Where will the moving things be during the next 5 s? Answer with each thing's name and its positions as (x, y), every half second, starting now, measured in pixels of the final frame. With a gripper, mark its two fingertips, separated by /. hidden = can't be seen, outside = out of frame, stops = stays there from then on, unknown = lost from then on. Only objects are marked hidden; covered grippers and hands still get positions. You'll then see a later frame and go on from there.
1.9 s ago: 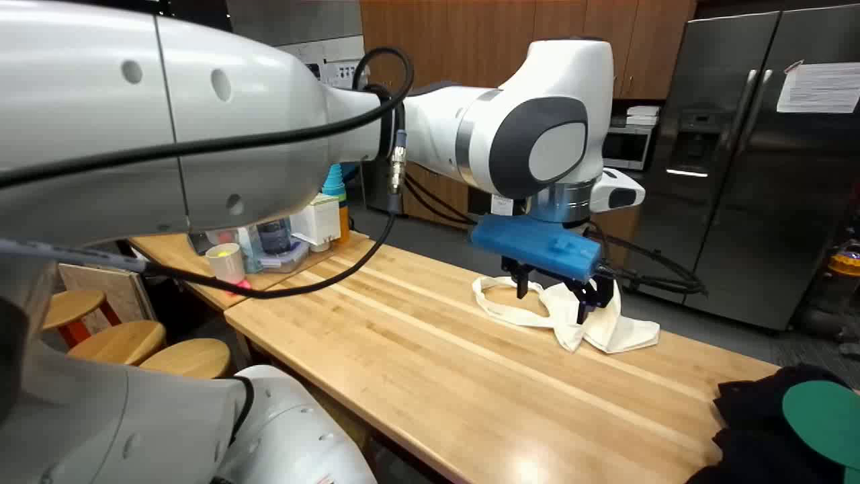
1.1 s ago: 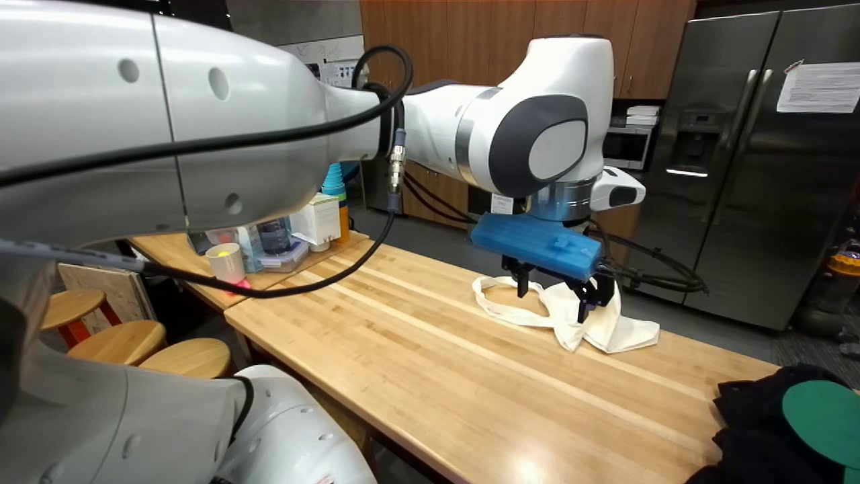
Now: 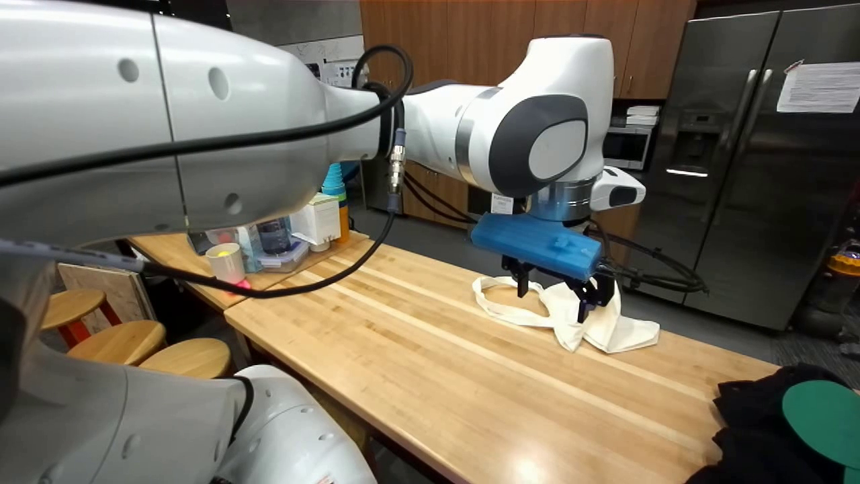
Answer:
gripper: (581, 320)/(526, 298) (581, 320)/(526, 298) (581, 320)/(526, 298) (581, 320)/(526, 298) (579, 321)/(525, 298) (586, 298)/(531, 279) (590, 240)/(536, 230) (609, 210)/(555, 207) (611, 206)/(557, 205) (611, 207)/(557, 205) (610, 215)/(558, 213)

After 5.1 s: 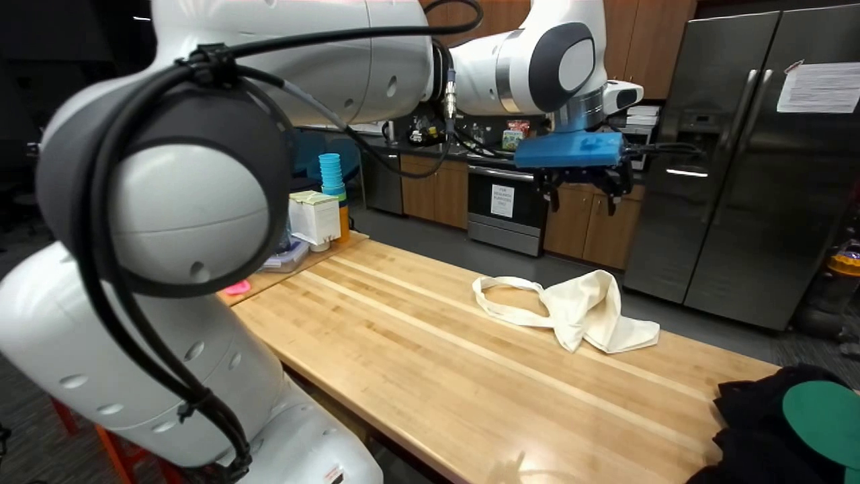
gripper: (611, 216)/(559, 213) (606, 225)/(560, 220) (608, 248)/(564, 241) (609, 247)/(565, 241) (598, 253)/(557, 244) (593, 272)/(556, 260) (589, 274)/(557, 256) (594, 282)/(566, 262) (601, 290)/(575, 271) (606, 299)/(582, 281) (609, 286)/(596, 278)

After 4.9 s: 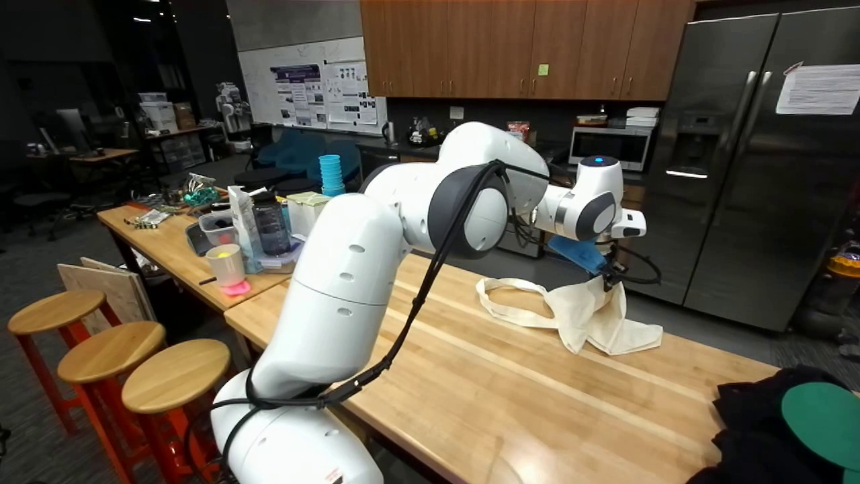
cream canvas tote bag: (582, 315) (582, 313) (582, 313) (582, 313) (582, 313) (582, 313) (582, 316) (587, 316) (605, 315) (637, 312) (652, 307)
gripper: (608, 290)/(593, 280) (619, 259)/(619, 259) (618, 257)/(614, 256) (623, 264)/(603, 253) (610, 269)/(583, 253) (604, 281)/(579, 265) (606, 297)/(585, 282) (606, 294)/(598, 289) (615, 285)/(614, 284) (646, 269)/(645, 269) (666, 260)/(665, 259)

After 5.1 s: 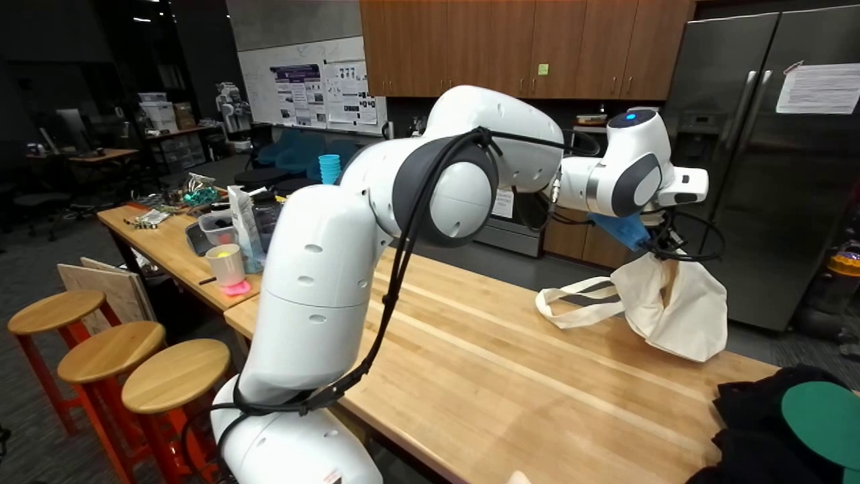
cream canvas tote bag: (656, 305) (625, 302) (594, 298) (548, 297) (503, 295) (464, 294) (436, 295) (411, 296) (394, 293) (375, 295) (348, 297)
gripper: (666, 256)/(665, 256) (644, 249)/(642, 248) (602, 253)/(601, 252) (552, 250)/(550, 250) (501, 255)/(500, 255) (463, 260)/(462, 260) (432, 263)/(432, 264) (404, 267)/(403, 267) (393, 260)/(392, 260) (372, 260)/(371, 260) (340, 264)/(339, 264)

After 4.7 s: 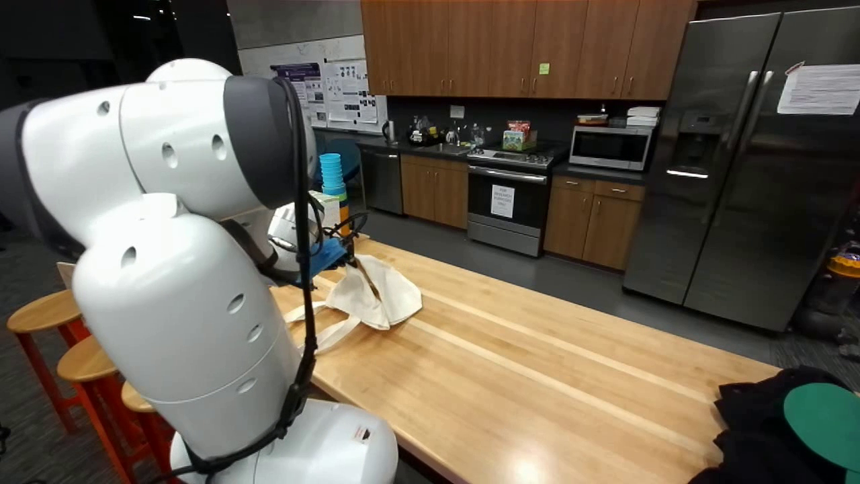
cream canvas tote bag: (363, 297) (335, 296) (315, 295) (316, 294) (320, 296) (327, 300) stops
gripper: (357, 264)/(356, 265) (324, 262)/(323, 263) (311, 259)/(310, 260) (320, 255)/(318, 257) (326, 251)/(312, 263) (331, 240)/(308, 258) (358, 218)/(334, 232) (414, 200)/(388, 208) (488, 204)/(460, 207) (539, 222)/(507, 219) (591, 258)/(559, 245)

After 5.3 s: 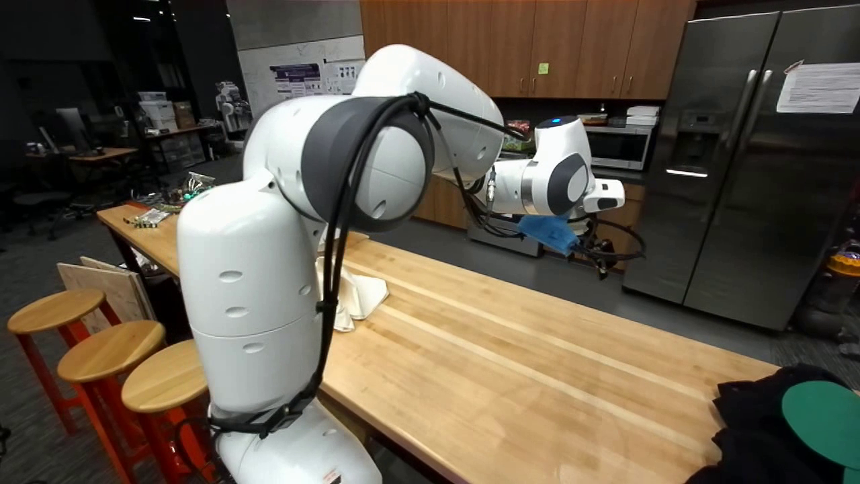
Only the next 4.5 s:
gripper: (602, 278)/(572, 262) (601, 289)/(577, 271) (598, 286)/(574, 268) (618, 292)/(593, 275) (652, 327)/(629, 306) (689, 366)/(673, 341) (727, 376)/(718, 351) (737, 386)/(737, 364) (760, 397)/(763, 373) (836, 426)/(821, 392)

